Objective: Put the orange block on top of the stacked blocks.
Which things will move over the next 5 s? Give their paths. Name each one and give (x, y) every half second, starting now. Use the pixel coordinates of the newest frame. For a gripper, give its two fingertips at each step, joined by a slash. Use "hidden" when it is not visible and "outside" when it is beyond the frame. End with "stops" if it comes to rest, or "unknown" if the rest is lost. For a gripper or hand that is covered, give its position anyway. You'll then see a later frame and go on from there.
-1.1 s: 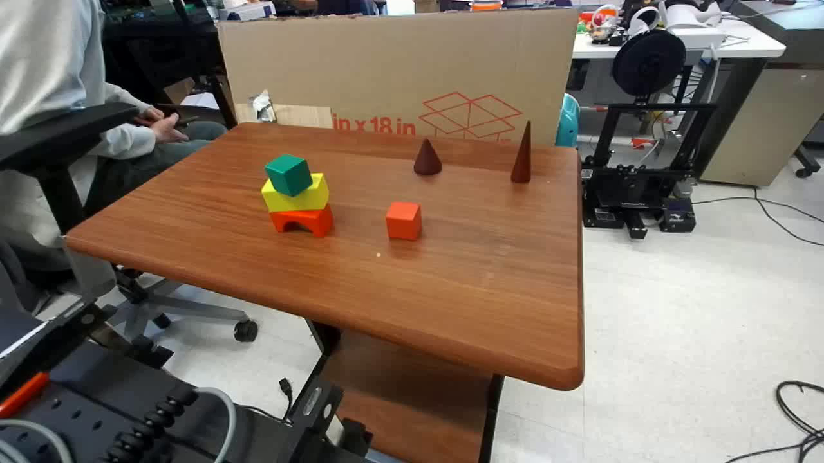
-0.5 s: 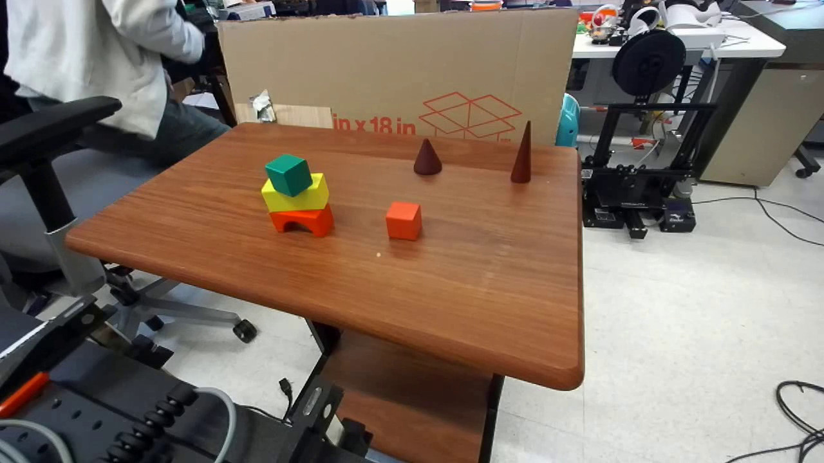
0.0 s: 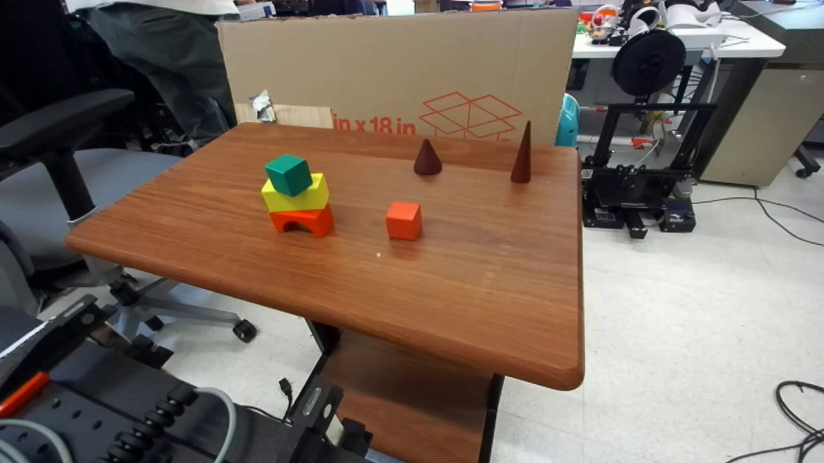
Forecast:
orange cube: (404, 221) (404, 221) (404, 221) (404, 221) (405, 221) (408, 219) (404, 196) (361, 131) (298, 107) (264, 118) (269, 131)
gripper: outside outside/(361, 8) (444, 119)/(343, 117) (450, 183)/(360, 175) (449, 224)/(368, 214) (432, 234)/(397, 229) (427, 211)/(397, 209) (380, 136)/(347, 137) (316, 113)/(281, 116) (281, 125)/(244, 127) (292, 138)/(257, 141)

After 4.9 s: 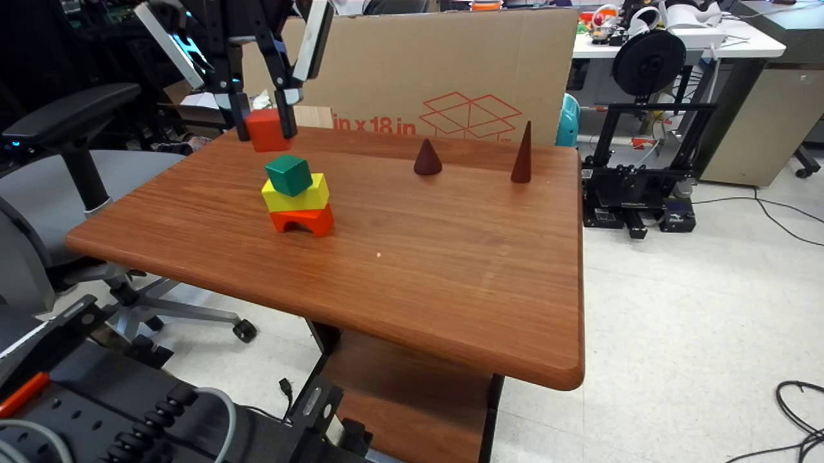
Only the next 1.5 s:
orange cube: (268, 130) (274, 138) (279, 147) (279, 147)
gripper: (290, 137)/(254, 139) (295, 143)/(261, 147) (297, 142)/(259, 147) (326, 124)/(241, 136)

